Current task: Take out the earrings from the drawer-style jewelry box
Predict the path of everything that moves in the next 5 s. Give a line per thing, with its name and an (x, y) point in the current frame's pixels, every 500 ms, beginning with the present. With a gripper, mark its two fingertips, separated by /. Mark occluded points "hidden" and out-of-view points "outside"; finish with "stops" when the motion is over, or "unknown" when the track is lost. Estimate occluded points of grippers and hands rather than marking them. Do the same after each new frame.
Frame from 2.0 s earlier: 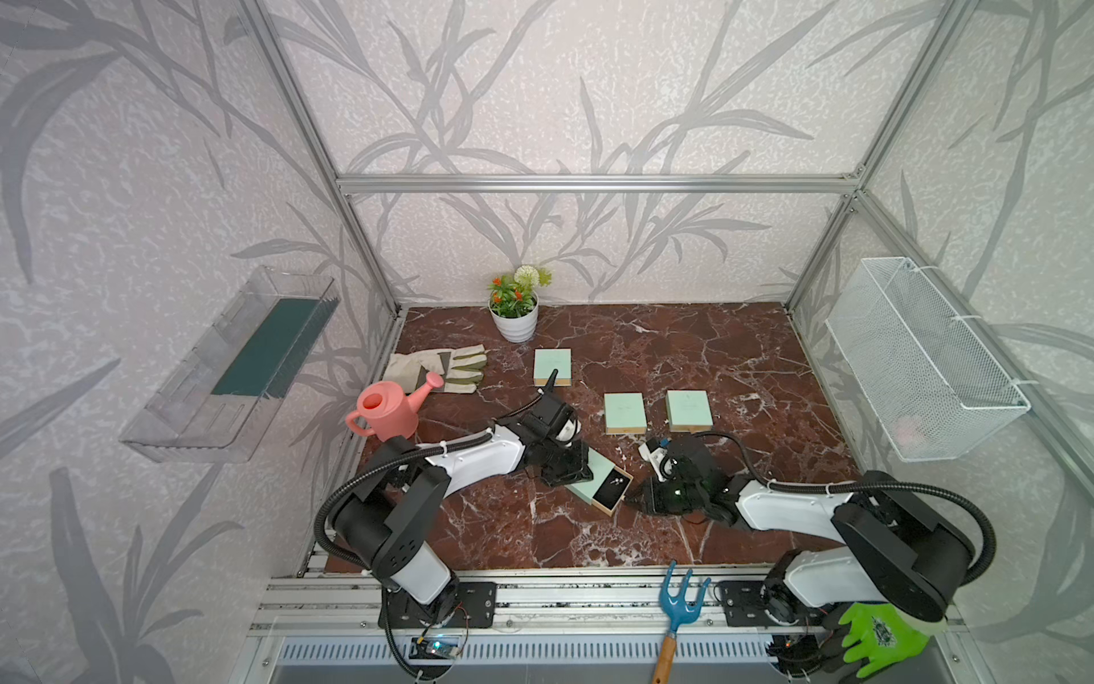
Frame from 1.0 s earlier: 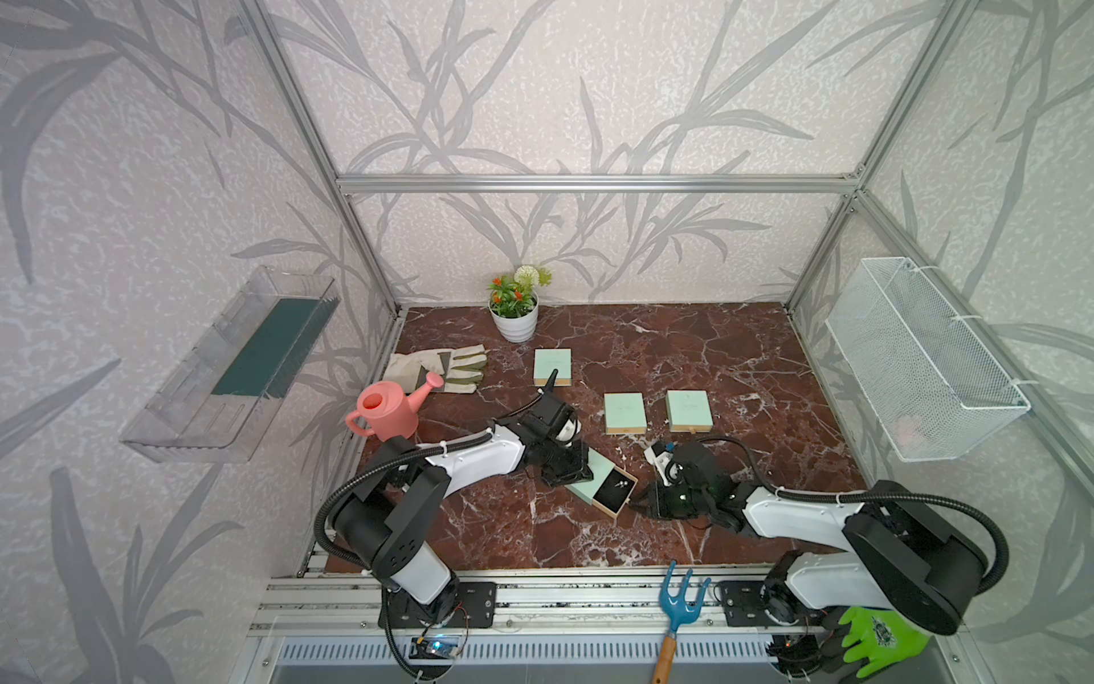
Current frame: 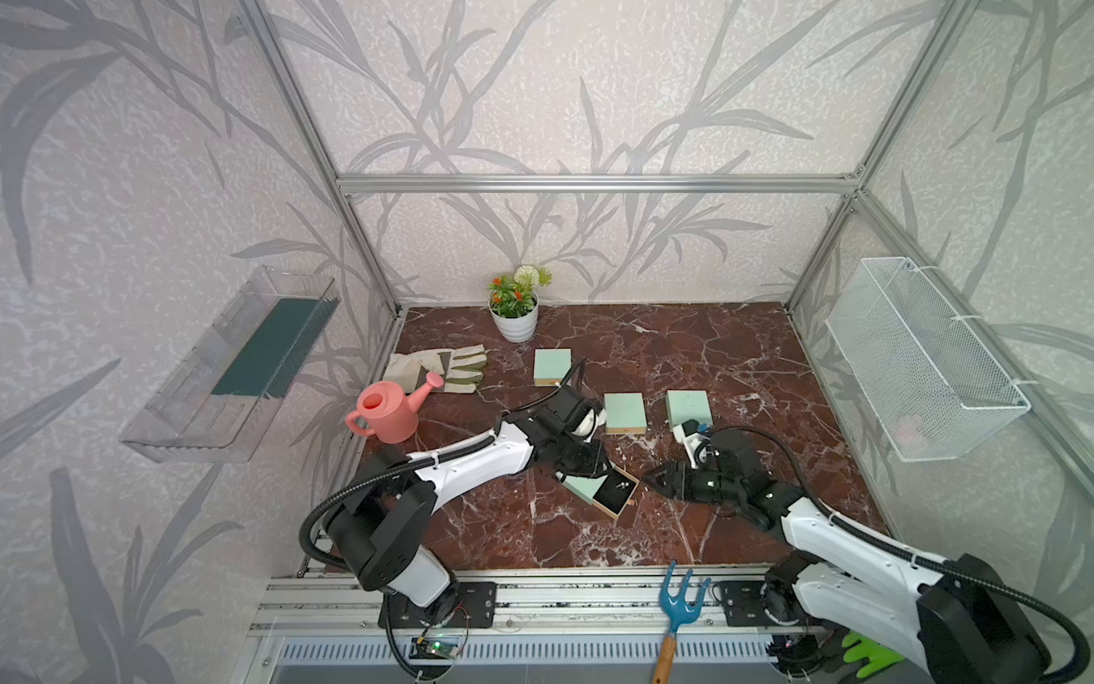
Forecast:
robot's left gripper: (603, 470)/(612, 471) (621, 486)/(623, 488) (624, 486)/(627, 491) (621, 488)/(624, 493) (621, 487)/(625, 493) (616, 483)/(622, 493) (617, 479)/(624, 490) (619, 477)/(625, 486) (621, 477)/(624, 483) (622, 479)/(624, 482) (616, 464)/(618, 466)
robot's right gripper: (642, 478)/(655, 481) (647, 465)/(663, 469) (650, 466)/(666, 471) (660, 459)/(678, 465) stops

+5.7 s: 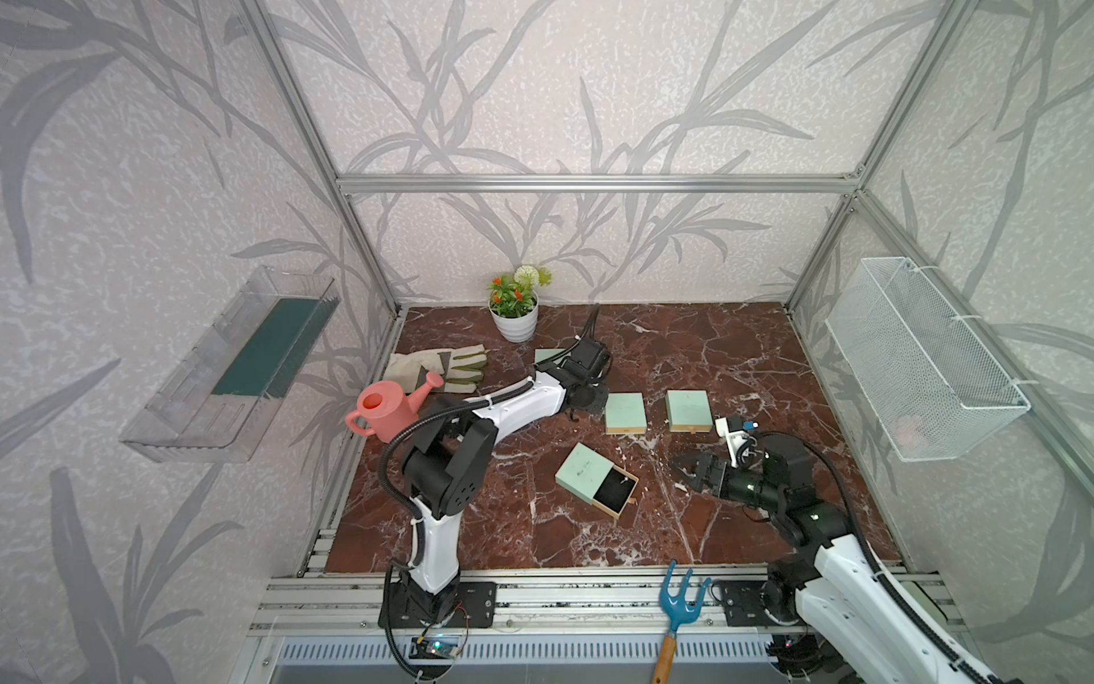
robot's left gripper: (592, 396)/(594, 397) (589, 402)/(592, 403) (588, 406)/(592, 407) (586, 408)/(594, 410) (587, 401)/(598, 404) (590, 422)/(600, 428) (608, 485)/(613, 493) (620, 483)/(624, 491) stops

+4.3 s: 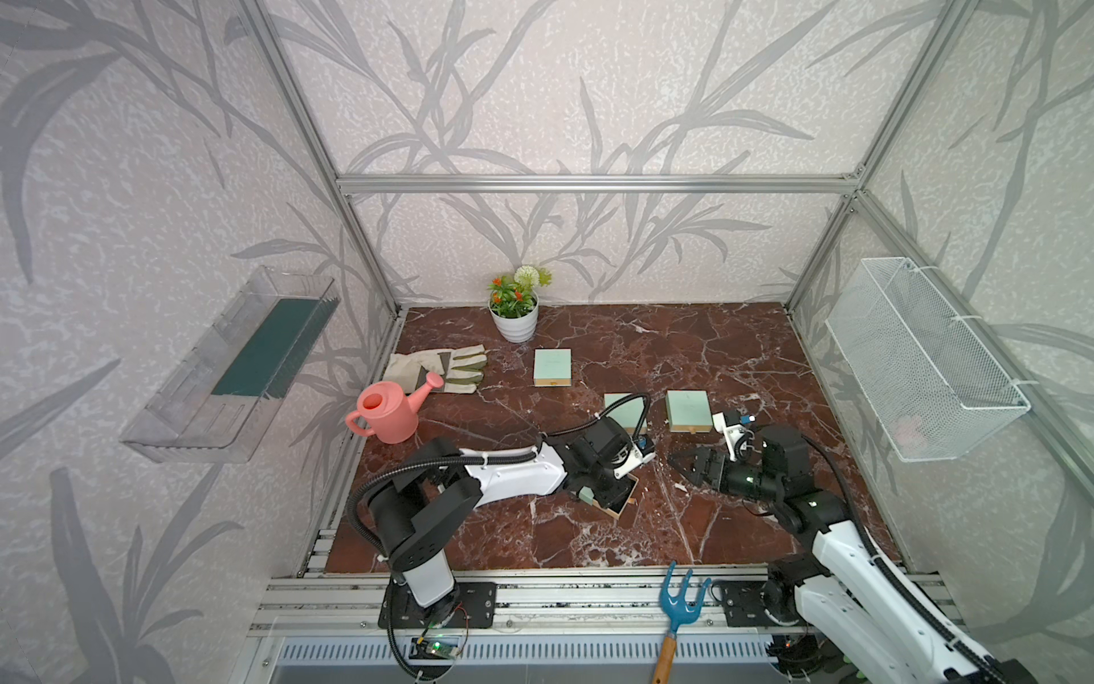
robot's left gripper: (623, 481)/(629, 491) (625, 476)/(631, 487) (626, 477)/(631, 486) (627, 479)/(629, 483) (624, 467)/(627, 470) (592, 414)/(594, 415) stops

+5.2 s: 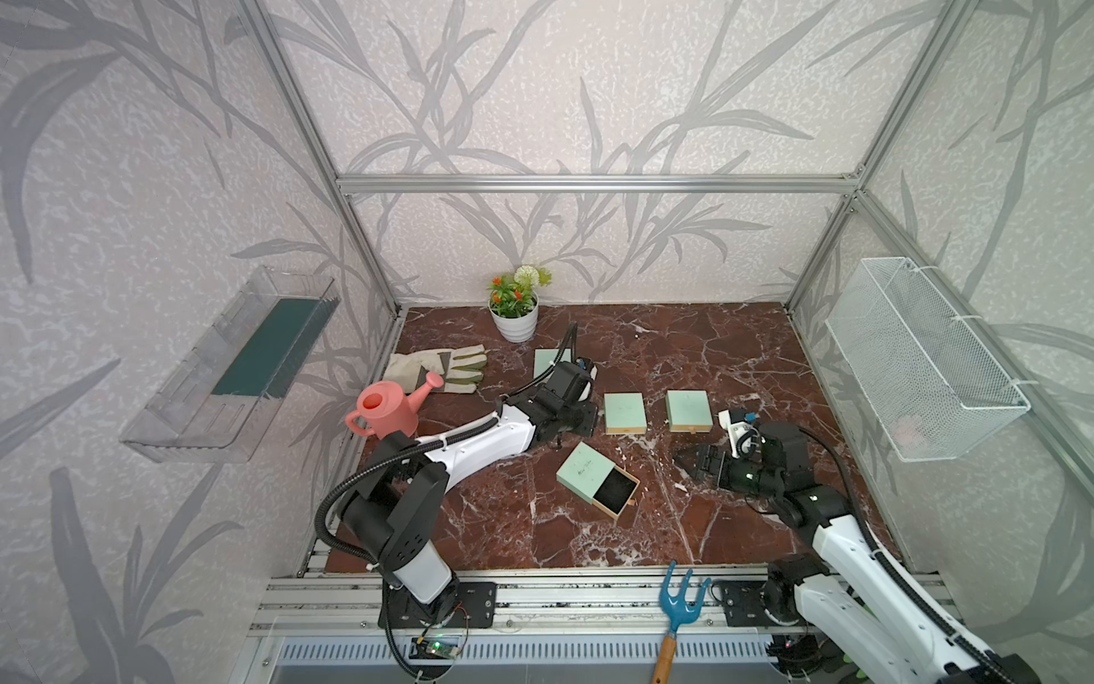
robot's left gripper: (585, 412)/(592, 413) (586, 405)/(596, 406) (534, 384)/(573, 381) (532, 407)/(565, 409) (527, 410)/(560, 411) (526, 412)/(557, 412) (524, 411)/(555, 410) stops
robot's right gripper: (674, 455)/(701, 463) (679, 428)/(711, 433) (654, 382)/(686, 380) (629, 348)/(652, 344) (626, 335)/(640, 331) (627, 338)/(641, 335) (629, 341)/(643, 340) (622, 329)/(638, 334) (615, 326)/(628, 333) (619, 334)/(631, 342) (621, 335)/(633, 343)

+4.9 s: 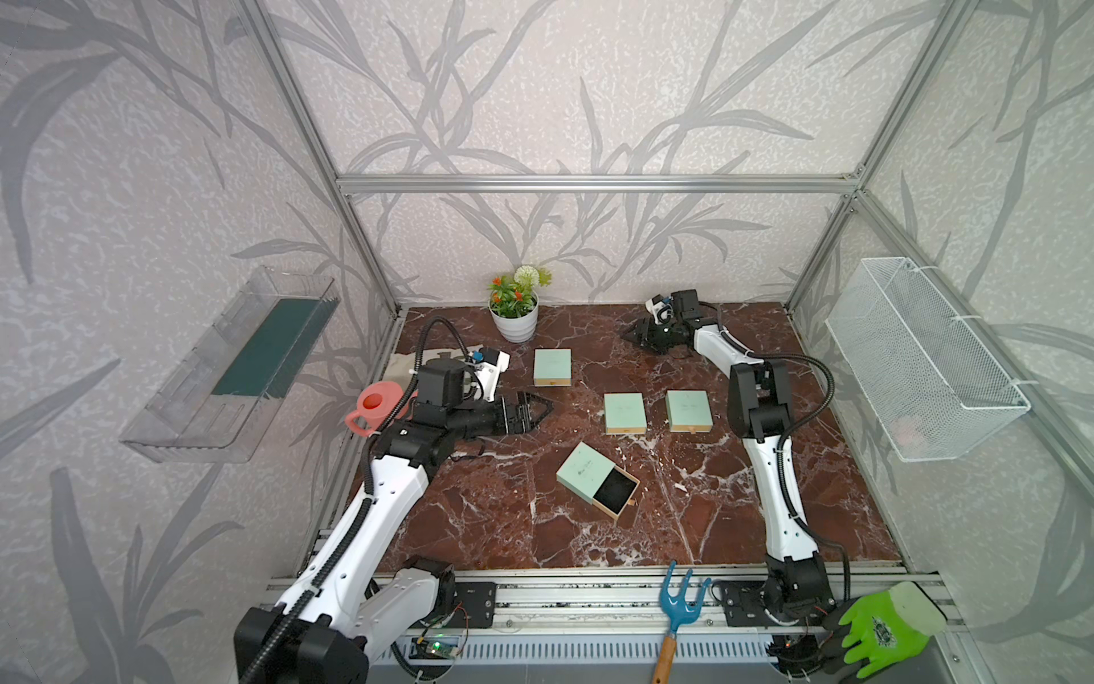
robot's right gripper: (621, 335)/(633, 343) (621, 335)/(633, 343) (633, 327)/(647, 332) (632, 333)/(644, 334) (633, 344)/(645, 344) (625, 340)/(636, 341) (624, 343)/(633, 343) (625, 345)/(633, 345) (626, 347)/(635, 346) stops

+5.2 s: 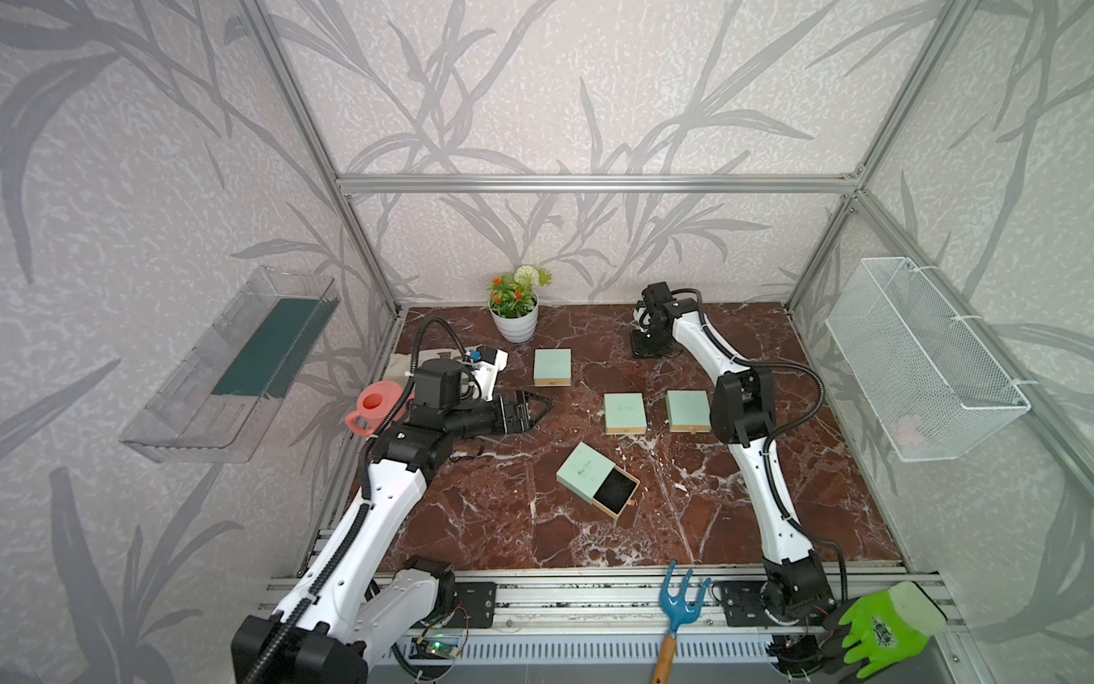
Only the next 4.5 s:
robot's left gripper: (521, 406)/(551, 403) (521, 406)/(551, 404) (521, 406)/(551, 404) (522, 406)/(551, 404) (522, 406)/(551, 404) (521, 406)/(551, 404) (520, 407)/(550, 405) (519, 406)/(549, 405) (519, 419)/(551, 418) (519, 432)/(550, 430)
robot's right gripper: (632, 355)/(641, 355) (633, 356)/(642, 356) (633, 357)/(641, 357) (633, 356)/(639, 356) (635, 356)/(639, 356) (634, 357)/(637, 357) (634, 352)/(637, 352) (616, 379)/(619, 378) (591, 418)/(594, 417) (589, 427)/(591, 426)

